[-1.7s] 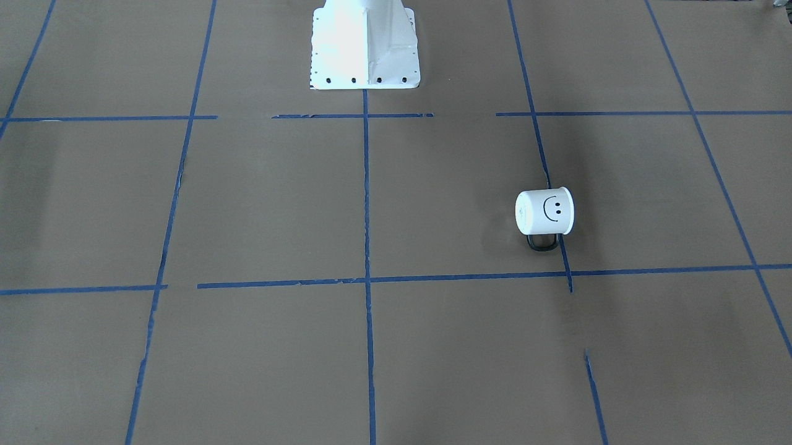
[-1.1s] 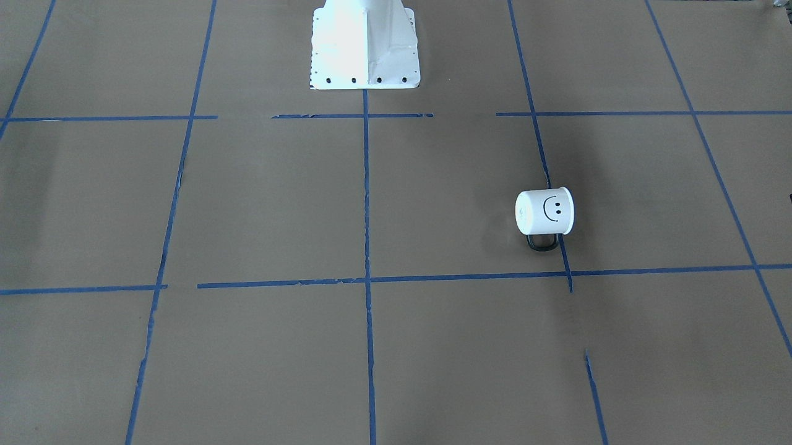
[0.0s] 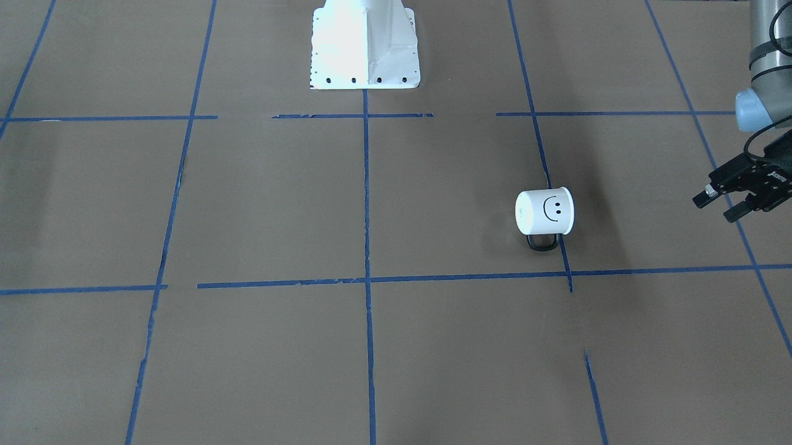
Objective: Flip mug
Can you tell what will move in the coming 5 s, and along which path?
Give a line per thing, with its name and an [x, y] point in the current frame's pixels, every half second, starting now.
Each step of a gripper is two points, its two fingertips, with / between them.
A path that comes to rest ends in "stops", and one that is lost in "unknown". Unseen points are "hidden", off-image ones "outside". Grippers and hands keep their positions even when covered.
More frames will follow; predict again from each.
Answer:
white smiley mug with black handle: [544, 214] [544, 214] [544, 214] [544, 214] [544, 214] [544, 214] [544, 213] [542, 213] [527, 201] [504, 196] [477, 199]
robot's left gripper: [726, 219]/[696, 205] [696, 212]/[675, 201] [658, 212]/[645, 198] [600, 203]/[588, 187] [571, 195]/[553, 179] [570, 203]/[551, 187] [562, 208]/[543, 193] [550, 206]/[543, 201] [529, 189]/[528, 188] [508, 176]/[506, 175] [467, 178]/[465, 178]

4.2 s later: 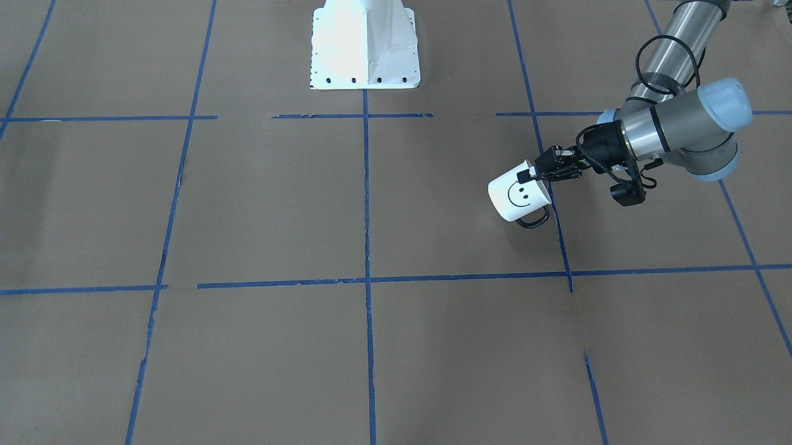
white smiley mug with black handle: [519, 195] [491, 197] [463, 200] [426, 203] [386, 207] [371, 204] [365, 200] stops
robot's left gripper: [519, 181]/[518, 180] [486, 176]/[485, 175] [447, 184]/[445, 184] [399, 193]/[396, 193] [359, 188]/[356, 187] [344, 191]/[340, 190] [343, 188]/[340, 188] [345, 187]/[341, 187] [348, 188]/[345, 188] [350, 187]/[345, 186] [364, 184]/[328, 181]

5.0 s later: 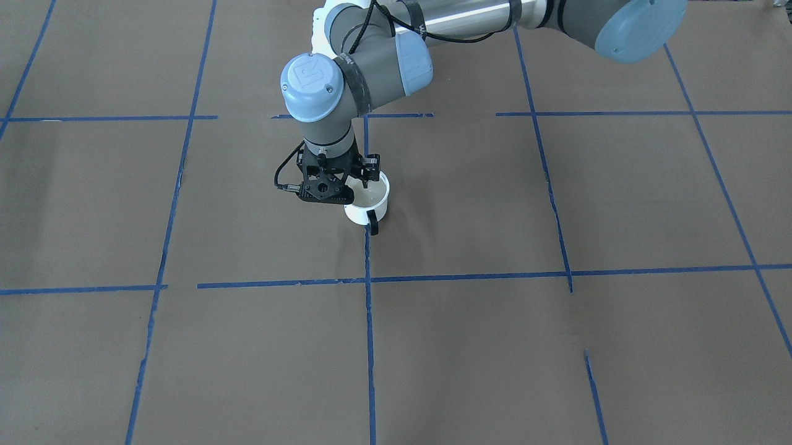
robot's left gripper: [363, 184]/[330, 181] [372, 174]/[325, 167] [450, 184]/[398, 171] [590, 218]/[531, 199] [753, 248]/[684, 225] outside outside outside stops

